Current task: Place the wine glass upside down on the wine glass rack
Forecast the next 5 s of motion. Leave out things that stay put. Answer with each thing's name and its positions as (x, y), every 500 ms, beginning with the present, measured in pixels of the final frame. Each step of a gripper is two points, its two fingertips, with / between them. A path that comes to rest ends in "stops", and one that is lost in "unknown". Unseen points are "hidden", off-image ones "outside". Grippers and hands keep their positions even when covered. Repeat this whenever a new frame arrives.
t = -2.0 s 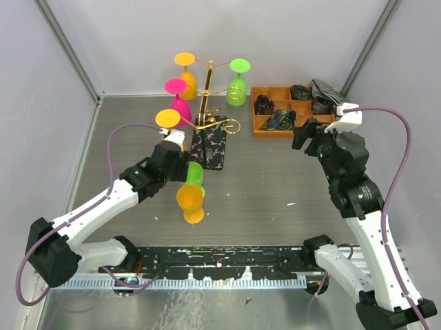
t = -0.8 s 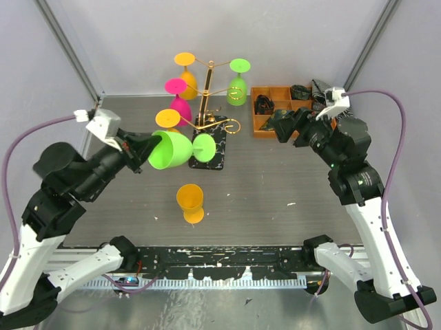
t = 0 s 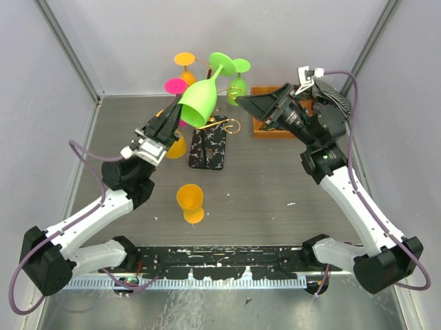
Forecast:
green plastic wine glass: (205, 93) (205, 100) (211, 98) (216, 96) (219, 97) (230, 99) (263, 101) (271, 121) (250, 126) (240, 127) (237, 128)
robot's left gripper: (183, 95)/(183, 95) (184, 103)/(184, 103) (188, 104)/(188, 104) (194, 104)/(194, 104) (200, 105)/(201, 105) (185, 118)/(204, 129) (136, 92)/(167, 102) (134, 97)/(167, 108) (139, 105)/(170, 111) (152, 107)/(181, 113) (164, 103)/(194, 110)
robot's right gripper: (237, 98)/(241, 100) (222, 86)/(226, 87) (213, 82)/(217, 85) (215, 76)/(217, 78) (217, 72)/(219, 73) (230, 72)/(231, 72) (270, 74)/(273, 73) (265, 107)/(267, 106) (246, 113)/(248, 112) (234, 118)/(235, 116) (233, 117)/(234, 115)

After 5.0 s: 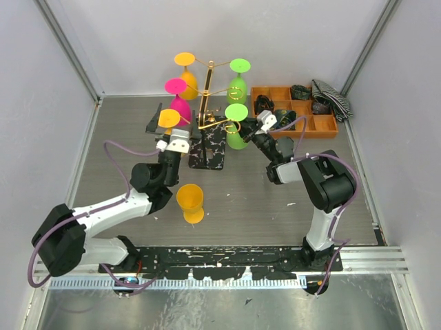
green plastic wine glass: (236, 128) (236, 123) (231, 114) (227, 113) (225, 112) (227, 109) (233, 109) (234, 112) (230, 114) (234, 113) (236, 110)
robot's left gripper: (162, 103)/(193, 109) (157, 105)/(188, 110) (155, 105)/(186, 109) (151, 104)/(183, 108) (150, 103)/(181, 107) (151, 104)/(182, 107) (152, 104)/(183, 108) (153, 104)/(183, 108) (152, 104)/(183, 108) (154, 104)/(185, 109) (155, 110)/(185, 117)
robot's right gripper: (233, 117)/(234, 115) (233, 113)/(234, 111) (227, 100)/(229, 99) (224, 101)/(226, 100) (222, 101)/(224, 100) (225, 97)/(226, 96) (234, 96)/(236, 95) (228, 100)/(230, 100) (224, 108)/(231, 104) (234, 116)/(241, 113) (248, 129)/(258, 125)

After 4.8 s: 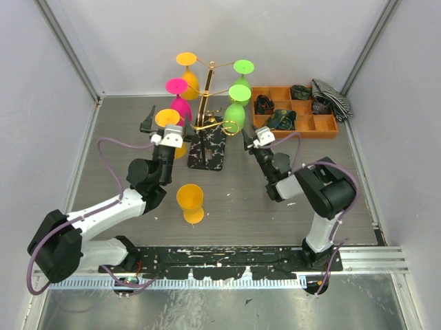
orange plastic wine glass: (191, 202) (191, 202) (191, 202) (191, 202) (189, 201) (187, 200) (190, 196) (207, 175) (218, 141) (218, 130) (215, 128)
robot's left gripper: (156, 106)/(186, 112) (154, 127)/(181, 136) (165, 164)/(188, 175) (173, 183)/(194, 195) (177, 185)/(181, 188) (175, 183)/(181, 186) (179, 184)/(179, 184) (186, 158)/(186, 158) (200, 132)/(200, 132) (183, 131)/(183, 131) (186, 132)/(186, 132)
robot's right gripper: (242, 128)/(251, 124) (253, 122)/(263, 118) (264, 146)/(274, 145) (273, 158)/(284, 158) (276, 159)/(287, 159) (274, 160)/(285, 160) (273, 161)/(284, 160) (270, 160)/(280, 160) (257, 130)/(265, 129) (244, 117)/(247, 116) (233, 116)/(234, 116)

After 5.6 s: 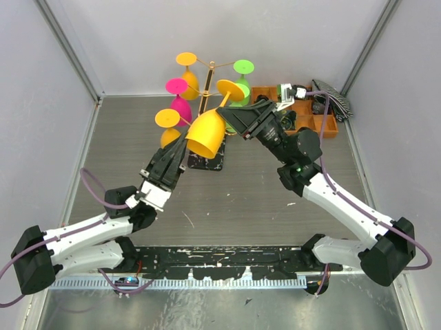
orange plastic wine glass: (210, 124) (211, 123) (214, 127) (232, 136) (234, 160) (229, 162) (223, 156) (220, 150) (218, 144) (221, 138) (236, 136)
robot's left gripper: (189, 132)/(189, 132) (187, 130)/(187, 131) (174, 135)/(191, 144) (153, 132)/(172, 139) (156, 130)/(176, 137) (147, 128)/(178, 139) (144, 128)/(175, 139) (144, 127)/(176, 138) (139, 127)/(172, 138) (137, 127)/(170, 138) (141, 127)/(173, 138)
robot's right gripper: (217, 108)/(217, 108) (221, 101)/(220, 101) (228, 101)/(228, 101) (237, 118)/(239, 118) (238, 160)/(239, 159) (228, 156)/(229, 155) (224, 147)/(225, 146) (216, 142)/(218, 140) (214, 135)/(215, 134) (222, 127)/(224, 127) (239, 126)/(240, 125)

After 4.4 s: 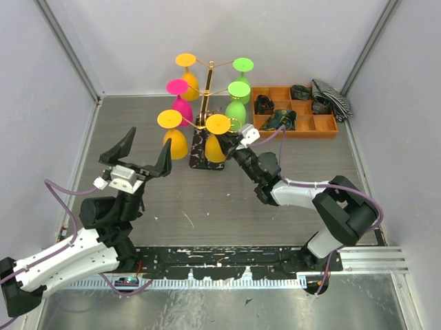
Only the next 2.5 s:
orange plastic wine glass: (216, 140) (233, 135) (236, 139) stops
robot's left gripper: (138, 127)/(170, 138) (140, 127)/(172, 138) (142, 128)/(174, 138) (141, 128)/(173, 139) (147, 131)/(178, 142) (148, 133)/(178, 144)
robot's right gripper: (217, 130)/(218, 129) (234, 125)/(236, 124) (240, 132)/(241, 131) (231, 136)/(236, 132) (245, 144)/(269, 134) (271, 138)/(297, 137)

